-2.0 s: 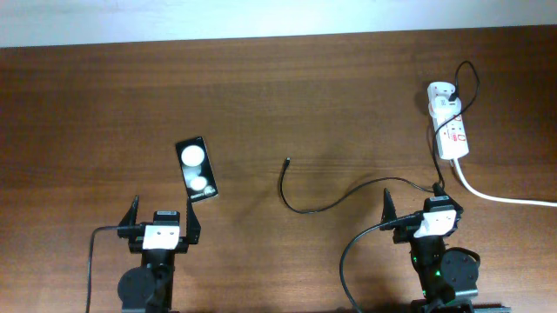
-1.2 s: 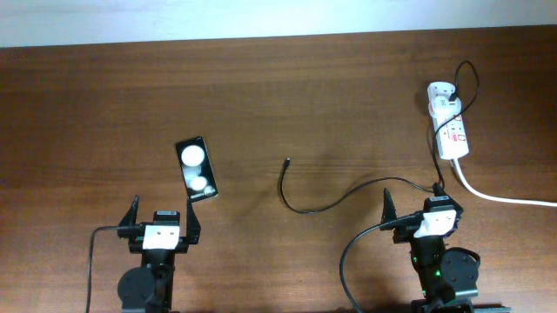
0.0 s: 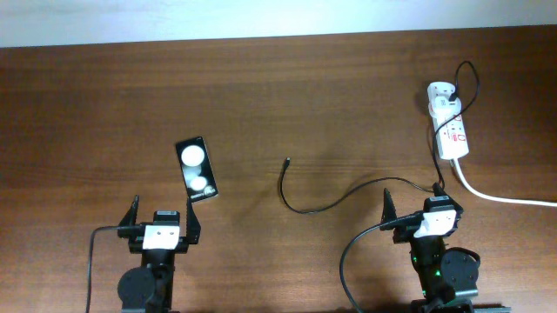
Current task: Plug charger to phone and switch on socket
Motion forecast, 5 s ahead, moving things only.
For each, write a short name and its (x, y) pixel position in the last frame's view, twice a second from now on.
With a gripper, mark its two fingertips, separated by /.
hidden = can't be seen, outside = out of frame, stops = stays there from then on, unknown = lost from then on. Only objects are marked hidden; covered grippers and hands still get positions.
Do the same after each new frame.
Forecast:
robot's left gripper: (139, 198)/(187, 200) (139, 198)/(187, 200) (139, 198)/(187, 200) (139, 198)/(187, 200) (139, 198)/(187, 200) (140, 197)/(189, 198) (142, 189)/(193, 195) (147, 163)/(199, 177) (157, 127)/(205, 140) (172, 120)/(214, 127) (168, 132)/(207, 130)

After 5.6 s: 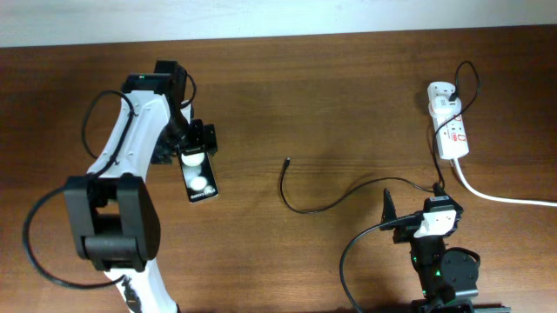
black flip phone: (197, 170) (197, 170) (197, 170) (199, 170) (199, 167) (198, 165) (198, 153) (198, 138) (206, 137) (215, 140) (225, 142)
robot's left gripper: (172, 164)/(212, 155) (181, 171)/(218, 162) (183, 177)/(220, 168) (187, 180)/(217, 170) (188, 179)/(215, 170) (188, 176)/(215, 167) (183, 153)/(211, 144) (185, 140)/(213, 129) (197, 149)/(225, 135) (209, 154)/(235, 137) (218, 152)/(242, 133)

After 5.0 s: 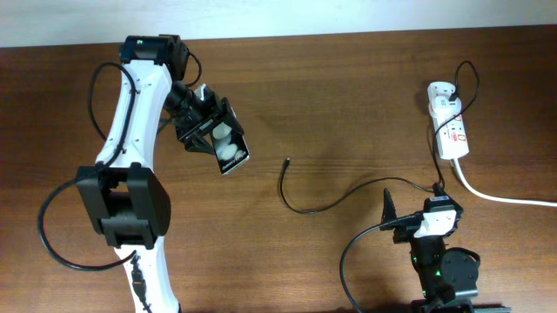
black flip phone: (225, 142) (238, 136) (245, 126) (234, 112) (236, 107) stops
robot's left gripper: (218, 152)/(242, 133) (229, 149)/(250, 126) (242, 140)/(258, 112) (231, 125)/(238, 91) (234, 121)/(238, 86) stops

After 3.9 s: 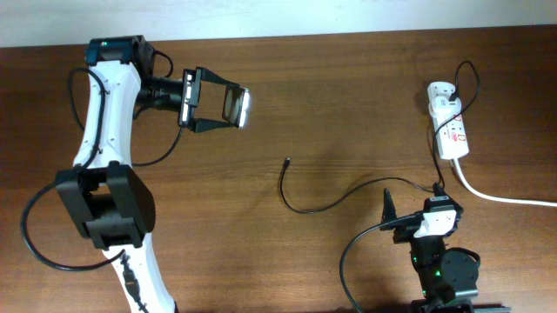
black flip phone: (236, 106) (236, 106) (236, 106) (236, 106) (232, 114) (224, 121) (211, 126) (205, 125) (223, 126) (242, 132) (259, 139)
robot's left gripper: (233, 121)/(238, 86) (233, 121)/(238, 86) (233, 121)/(238, 86) (233, 121)/(238, 86) (229, 128)/(236, 95) (219, 139)/(230, 108) (209, 142)/(224, 114) (202, 142)/(218, 115) (220, 142)/(237, 116) (248, 150)/(267, 124) (257, 154)/(277, 128)
robot's right gripper: (387, 190)/(433, 185) (387, 190)/(433, 185) (387, 190)/(433, 185) (387, 190)/(433, 185) (387, 190)/(433, 185) (373, 194)/(413, 186) (362, 204)/(397, 192) (340, 161)/(370, 159) (315, 147)/(336, 149) (268, 140)/(290, 148) (264, 143)/(274, 147)

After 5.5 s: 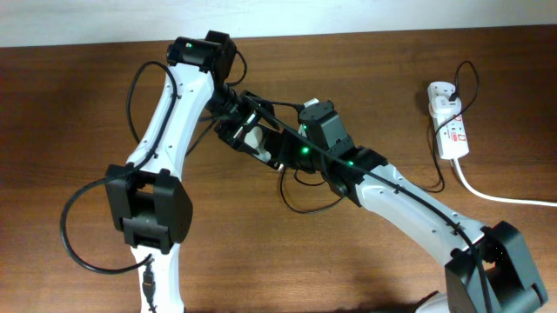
black flip phone: (265, 143) (329, 142) (329, 95) (329, 57) (323, 49) (312, 48) (283, 68) (243, 90) (193, 105) stops
robot's left gripper: (260, 152)/(277, 129) (256, 141)/(287, 120) (296, 99)/(306, 78) (303, 45)/(309, 17) (320, 43)/(324, 27) (321, 36)/(322, 35) (320, 37)/(320, 36) (243, 91)/(244, 90) (201, 102)/(201, 102) (192, 96)/(193, 96) (193, 97)/(193, 96)
robot's right gripper: (268, 145)/(268, 145) (332, 138)/(332, 138) (355, 92)/(355, 92) (333, 52)/(333, 52) (321, 54)/(321, 54) (322, 50)/(322, 50) (320, 52)/(318, 68) (320, 134)/(341, 144) (294, 172)/(308, 174) (279, 168)/(291, 170) (280, 163)/(280, 163)

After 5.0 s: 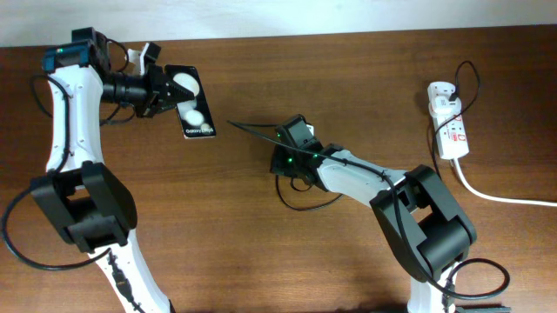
black flip phone: (190, 102) (190, 102) (190, 102) (197, 103) (218, 94) (240, 86) (263, 89) (272, 92) (259, 87) (257, 85) (265, 88)
black charger cable: (390, 177) (402, 183) (402, 184) (396, 176) (396, 174) (395, 172) (385, 162) (383, 158) (382, 158) (378, 155) (378, 154)
robot's left gripper: (193, 97)/(193, 96) (193, 97)/(193, 97) (193, 97)/(193, 97) (200, 98)/(200, 97) (244, 95)/(245, 95) (248, 77)/(248, 77) (267, 82)/(267, 81) (274, 84)/(274, 84) (265, 80)/(265, 80) (260, 78)/(260, 77) (268, 80)/(268, 80)
robot's right gripper: (280, 163)/(280, 163) (296, 174)/(298, 174) (297, 176)/(298, 176) (293, 149)/(294, 149) (325, 151)/(325, 151) (310, 170)/(310, 170) (273, 154)/(273, 154) (273, 150)/(273, 150) (273, 151)/(274, 151) (264, 148)/(265, 148) (264, 147)/(264, 147)

